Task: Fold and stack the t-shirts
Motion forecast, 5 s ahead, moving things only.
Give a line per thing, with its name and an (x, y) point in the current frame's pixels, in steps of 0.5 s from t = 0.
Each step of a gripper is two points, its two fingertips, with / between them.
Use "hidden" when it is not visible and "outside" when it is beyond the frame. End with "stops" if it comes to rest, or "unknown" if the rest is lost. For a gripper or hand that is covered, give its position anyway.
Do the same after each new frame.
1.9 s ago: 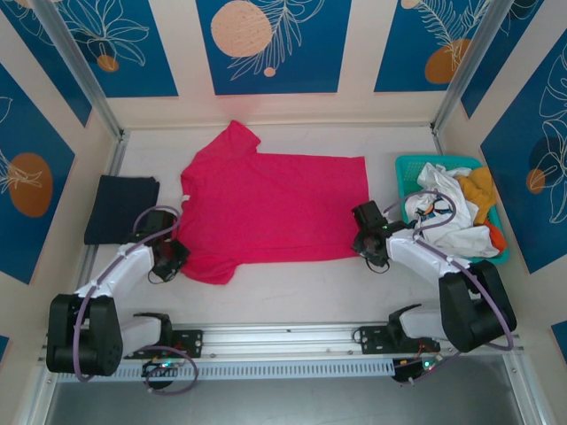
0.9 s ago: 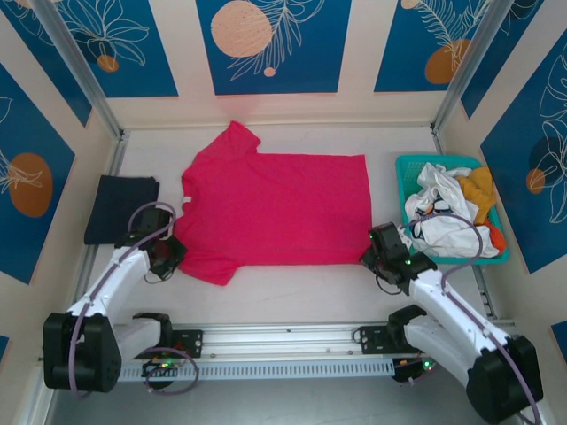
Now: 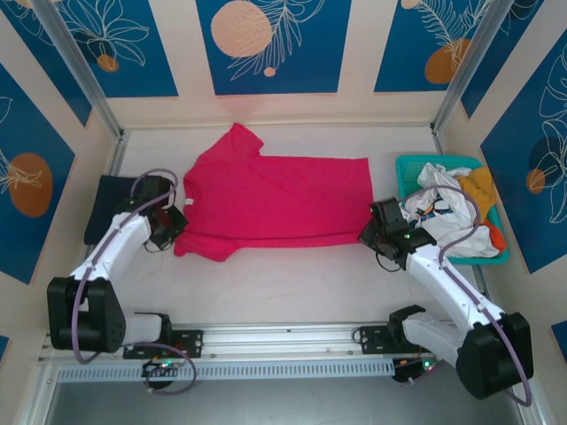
red t-shirt: (269, 198) (270, 193) (271, 189) (271, 189) (271, 189) (271, 189) (271, 189) (271, 189) (271, 189) (277, 189) (279, 189)
robot's left gripper: (178, 233)/(178, 233) (182, 203)/(182, 203) (185, 187)/(185, 187) (188, 182)/(188, 182) (192, 183)/(192, 183) (195, 182)/(195, 182) (192, 182)/(201, 177) (192, 201)/(211, 189) (187, 227)/(205, 215) (170, 225)/(187, 212) (198, 218)/(211, 208)
robot's right gripper: (373, 236)/(373, 236) (372, 216)/(373, 217) (373, 204)/(373, 204) (371, 202)/(371, 202) (370, 202)/(371, 202) (369, 204)/(370, 204) (361, 196)/(377, 205) (337, 203)/(353, 210) (330, 220)/(343, 225) (341, 219)/(355, 225) (342, 219)/(356, 225)

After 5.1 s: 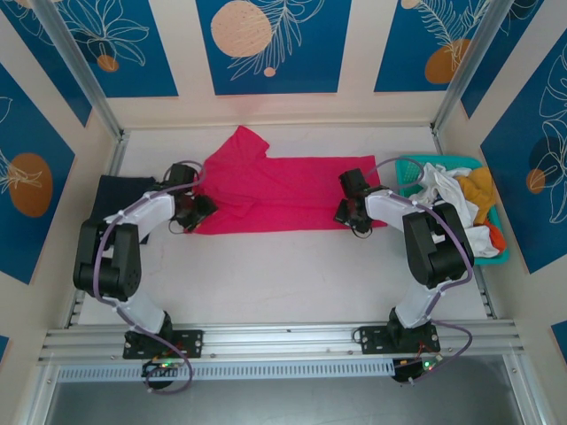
red t-shirt: (279, 189) (272, 192) (268, 194) (269, 200) (272, 211) (274, 218) (273, 230) (273, 238) stops
robot's left gripper: (200, 222)/(213, 212) (176, 228)/(190, 218) (178, 217)/(193, 206) (187, 236)/(201, 225) (179, 248)/(194, 237) (198, 204)/(213, 194) (198, 228)/(213, 218) (184, 234)/(201, 224) (197, 190)/(208, 182) (202, 197)/(211, 192) (207, 192)/(208, 191)
robot's right gripper: (342, 219)/(356, 225) (344, 219)/(358, 225) (344, 219)/(358, 225) (347, 224)/(361, 229) (355, 241)/(370, 247) (336, 208)/(351, 213) (330, 230)/(346, 234) (332, 243)/(348, 247) (326, 232)/(342, 236) (327, 236)/(343, 240) (328, 236)/(344, 240)

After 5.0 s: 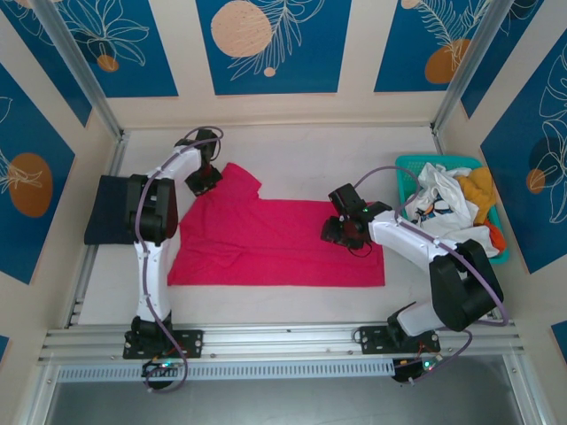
robot's left gripper: (207, 192)/(208, 191) (207, 193)/(207, 193) (203, 196)/(203, 196) (203, 195)/(203, 195) (204, 195)/(204, 195) (204, 195)/(204, 195) (203, 191)/(203, 191) (196, 176)/(196, 176) (190, 191)/(190, 191) (183, 200)/(183, 200) (179, 219)/(179, 219)
robot's right gripper: (328, 236)/(344, 240) (352, 204)/(366, 211) (359, 196)/(370, 203) (359, 200)/(368, 206) (362, 198)/(371, 203) (364, 199)/(368, 201) (367, 194)/(368, 195) (369, 190)/(370, 190) (371, 197)/(371, 198) (372, 204)/(373, 204) (375, 217)/(376, 218)

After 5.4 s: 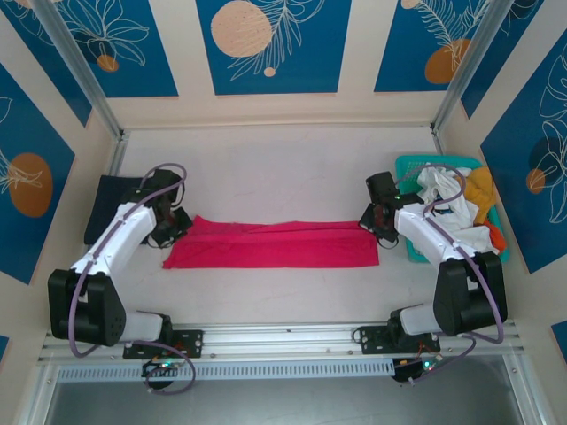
red t-shirt: (275, 245) (275, 245) (274, 245) (274, 245) (274, 245) (275, 237) (269, 226) (264, 221) stops
robot's left gripper: (180, 236)/(180, 236) (182, 253)/(182, 253) (184, 256)/(184, 256) (182, 256)/(183, 255) (181, 243)/(192, 238) (199, 231)/(201, 230) (219, 173)/(226, 171) (217, 166)/(235, 161) (188, 194)/(216, 182) (183, 259)/(211, 243) (217, 246)/(247, 237)
robot's right gripper: (375, 228)/(376, 229) (374, 242)/(375, 242) (372, 247)/(372, 247) (371, 250)/(374, 252) (348, 230)/(366, 237) (324, 241)/(337, 244) (292, 247)/(304, 248) (275, 243)/(289, 242) (262, 179)/(274, 180) (232, 178)/(240, 179) (261, 165)/(270, 168)

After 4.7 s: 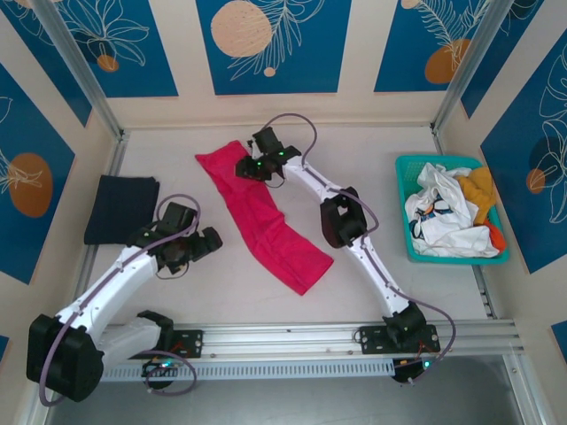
red t-shirt: (262, 220) (264, 218) (264, 219) (262, 221) (263, 223) (273, 222) stops
robot's left gripper: (187, 260)/(215, 244) (249, 242)/(278, 240) (304, 256)/(315, 258) (286, 275)/(296, 278) (276, 281)/(286, 284) (271, 283)/(281, 288) (264, 272)/(279, 279) (222, 219)/(244, 213) (206, 224)/(228, 210) (208, 230)/(229, 215) (208, 233)/(229, 218)
robot's right gripper: (238, 173)/(246, 175) (271, 166)/(280, 169) (287, 166)/(296, 170) (260, 155)/(269, 157) (242, 172)/(251, 174) (275, 162)/(283, 165) (280, 158)/(293, 162) (292, 189)/(312, 179) (266, 294)/(267, 272) (271, 305)/(271, 290) (272, 305)/(272, 291)

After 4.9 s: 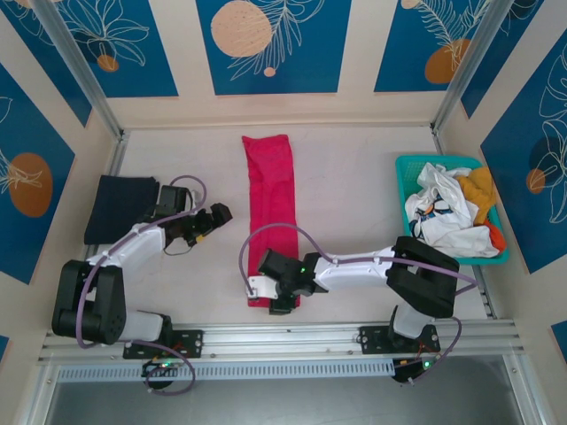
red t-shirt: (272, 221) (271, 221) (271, 212) (271, 203) (271, 198) (271, 195) (271, 193) stops
robot's left gripper: (208, 232)/(229, 217) (208, 234)/(230, 219) (209, 234)/(230, 219) (209, 233)/(230, 218) (207, 233)/(229, 218) (207, 233)/(229, 219) (207, 233)/(228, 218) (208, 230)/(229, 216) (219, 229)/(240, 215) stops
robot's right gripper: (273, 307)/(272, 291) (271, 297)/(271, 296) (277, 275)/(277, 274) (273, 229)/(273, 228) (270, 209)/(270, 208) (271, 206)/(271, 205) (271, 205)/(271, 204) (269, 209)/(273, 191) (267, 204)/(274, 186) (271, 248)/(272, 229) (272, 248)/(273, 235)

